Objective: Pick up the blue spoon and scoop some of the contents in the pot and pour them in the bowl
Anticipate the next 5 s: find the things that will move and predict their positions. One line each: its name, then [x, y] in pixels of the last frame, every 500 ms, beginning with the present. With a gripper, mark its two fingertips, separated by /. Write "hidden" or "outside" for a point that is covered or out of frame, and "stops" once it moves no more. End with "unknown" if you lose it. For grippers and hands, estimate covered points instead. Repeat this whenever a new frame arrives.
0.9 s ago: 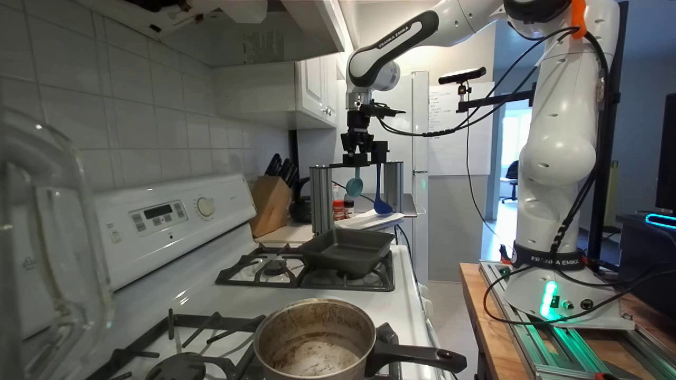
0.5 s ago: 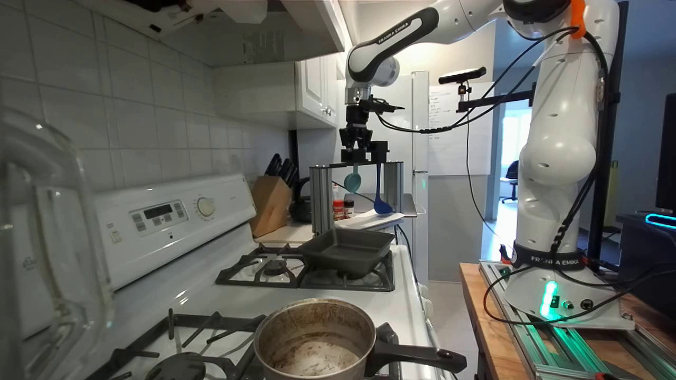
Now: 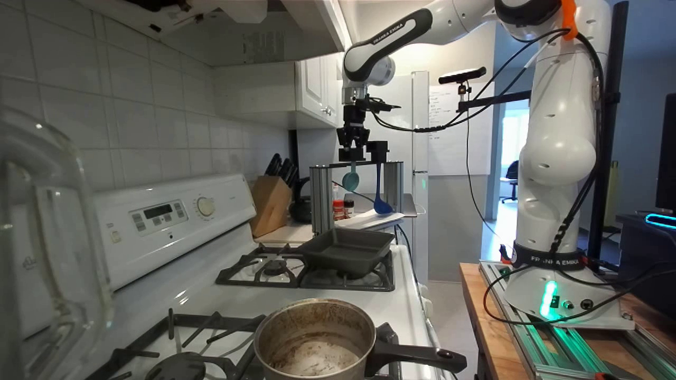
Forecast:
gripper: [358, 157]/[349, 158] [354, 160]/[345, 160] [351, 161]/[342, 162] [350, 161]/[341, 162] [349, 161]/[340, 162] [351, 159]/[337, 161] [352, 157]/[335, 159] [356, 156]/[339, 157] [362, 139]/[346, 139] [370, 135]/[359, 133] [387, 127]/[381, 124]

